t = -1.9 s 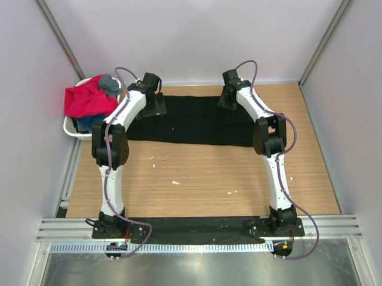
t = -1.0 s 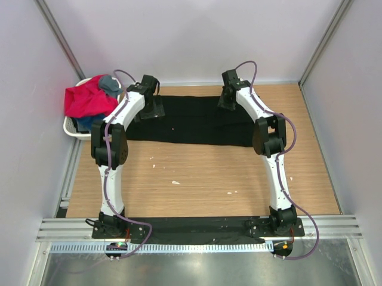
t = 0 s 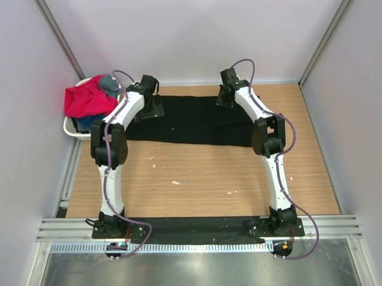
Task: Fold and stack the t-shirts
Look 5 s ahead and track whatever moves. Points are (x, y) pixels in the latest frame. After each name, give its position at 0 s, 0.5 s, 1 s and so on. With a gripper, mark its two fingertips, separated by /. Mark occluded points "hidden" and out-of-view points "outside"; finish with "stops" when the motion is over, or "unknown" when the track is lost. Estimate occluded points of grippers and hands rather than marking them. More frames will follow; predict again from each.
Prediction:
black t-shirt: (196, 120) (196, 120) (196, 120) (196, 120) (196, 120) (196, 120) (196, 127) (197, 142) (194, 148) (194, 151) (193, 151)
robot's left gripper: (143, 123)/(159, 119) (143, 123)/(159, 119) (142, 123)/(159, 119) (142, 121)/(159, 117) (141, 113)/(158, 109) (141, 122)/(156, 117) (149, 140)/(164, 135) (163, 173)/(180, 168) (173, 196)/(189, 184) (198, 182)/(213, 168) (169, 172)/(189, 174)
robot's right gripper: (219, 108)/(219, 108) (218, 110)/(223, 111) (220, 107)/(224, 108) (217, 110)/(227, 112) (217, 101)/(234, 106) (219, 116)/(235, 121) (223, 111)/(239, 116) (210, 106)/(226, 110) (194, 105)/(210, 108) (188, 104)/(203, 106) (186, 84)/(205, 86)

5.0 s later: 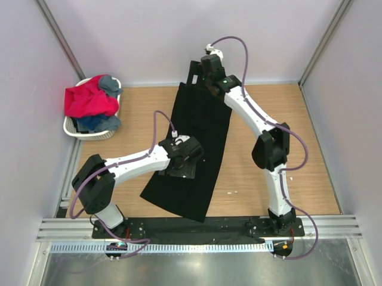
black t-shirt: (193, 151) (193, 151) (195, 150) (194, 148) (194, 148) (194, 148) (194, 149) (196, 149) (196, 150) (196, 146) (196, 132)
robot's left gripper: (168, 174)/(188, 176) (169, 186)/(188, 187) (182, 199)/(202, 196) (188, 184)/(209, 184) (154, 186)/(173, 184) (146, 202)/(163, 197) (147, 205)/(162, 199) (152, 205)/(164, 200) (160, 209)/(164, 207) (166, 194)/(166, 194) (169, 161)/(169, 161)
robot's right gripper: (188, 82)/(206, 85) (194, 122)/(212, 124) (190, 117)/(207, 119) (186, 112)/(203, 113) (219, 145)/(238, 148) (217, 199)/(231, 203) (221, 206)/(225, 207) (229, 209)/(229, 209) (229, 209)/(229, 209) (225, 200)/(225, 200) (229, 160)/(229, 160)

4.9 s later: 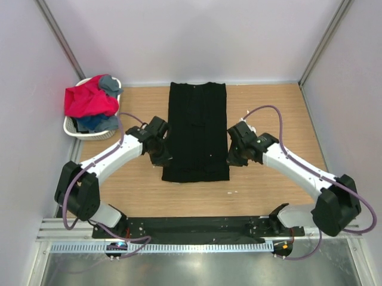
black t-shirt: (196, 133) (197, 128) (196, 124) stops
robot's left gripper: (169, 166)/(169, 166) (167, 143)/(168, 143) (170, 129)/(170, 129) (169, 129)/(170, 129) (159, 123)/(174, 117) (148, 157)/(166, 148) (137, 162)/(157, 153) (135, 164)/(155, 155) (155, 151)/(169, 144) (160, 160)/(171, 154) (160, 164)/(168, 160)
robot's right gripper: (228, 163)/(229, 163) (230, 143)/(230, 143) (226, 130)/(226, 130) (226, 125)/(226, 125) (220, 111)/(237, 117) (196, 144)/(212, 143) (190, 134)/(205, 132) (196, 111)/(213, 110) (217, 114)/(237, 117) (220, 151)/(237, 155) (220, 153)/(232, 156)

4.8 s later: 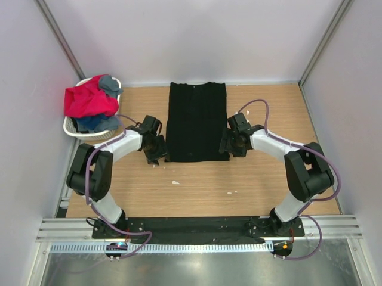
black t-shirt: (197, 123) (197, 123) (199, 125) (203, 141) (205, 155) (206, 154) (208, 148) (209, 144) (209, 141) (209, 130) (208, 119)
robot's left gripper: (160, 164)/(169, 160) (162, 162)/(168, 160) (168, 161)/(168, 161) (170, 183)/(170, 183) (170, 197)/(170, 197) (172, 180)/(172, 180) (168, 158)/(168, 158) (170, 140)/(170, 140) (172, 131)/(172, 131) (172, 120)/(172, 120) (168, 104)/(183, 96)
robot's right gripper: (220, 152)/(233, 155) (220, 155)/(230, 158) (228, 159)/(228, 159) (233, 181)/(234, 181) (240, 192)/(240, 192) (243, 175)/(243, 175) (241, 154)/(241, 154) (243, 133)/(243, 133) (236, 119)/(236, 119) (229, 110)/(229, 110) (226, 93)/(240, 97)

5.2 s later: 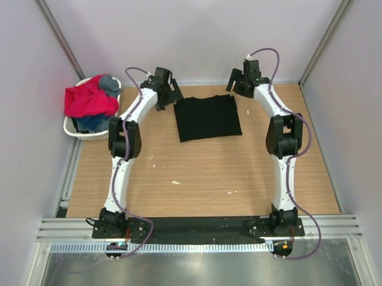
black t-shirt: (208, 118) (207, 119) (204, 122) (202, 125) (188, 158) (183, 173) (183, 173) (183, 173) (183, 173) (187, 169) (191, 166)
robot's left gripper: (166, 108)/(182, 100) (167, 117)/(183, 110) (173, 125)/(189, 119) (175, 128)/(180, 126) (143, 167)/(150, 165) (138, 153)/(153, 145) (135, 150)/(148, 141) (138, 159)/(148, 152) (144, 159)/(147, 157) (147, 151)/(147, 151) (150, 146)/(152, 145)
robot's right gripper: (226, 90)/(239, 94) (223, 106)/(235, 108) (230, 118)/(237, 120) (226, 123)/(228, 123) (206, 167)/(209, 167) (201, 150)/(219, 150) (205, 145)/(217, 144) (204, 151)/(213, 150) (206, 151)/(209, 151) (209, 145)/(209, 145) (217, 144)/(217, 144)

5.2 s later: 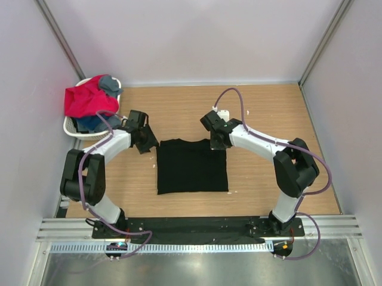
black t-shirt: (192, 166) (193, 166) (194, 165) (197, 164) (197, 163) (198, 162) (200, 161) (205, 162) (213, 162) stops
robot's left gripper: (151, 150)/(158, 146) (157, 147)/(157, 147) (160, 133)/(160, 133) (158, 143)/(165, 138) (162, 145)/(166, 142) (168, 143)/(168, 143) (171, 132)/(171, 132) (179, 132)/(179, 132) (182, 130)/(189, 127) (163, 128)/(180, 121) (154, 152)/(171, 144)
robot's right gripper: (219, 147)/(219, 147) (221, 147)/(221, 147) (221, 140)/(221, 140) (224, 144)/(224, 144) (226, 144)/(226, 144) (226, 144)/(226, 144) (229, 141)/(229, 141) (238, 145)/(238, 145) (248, 151)/(252, 153) (224, 132)/(245, 136) (234, 145)/(253, 151)

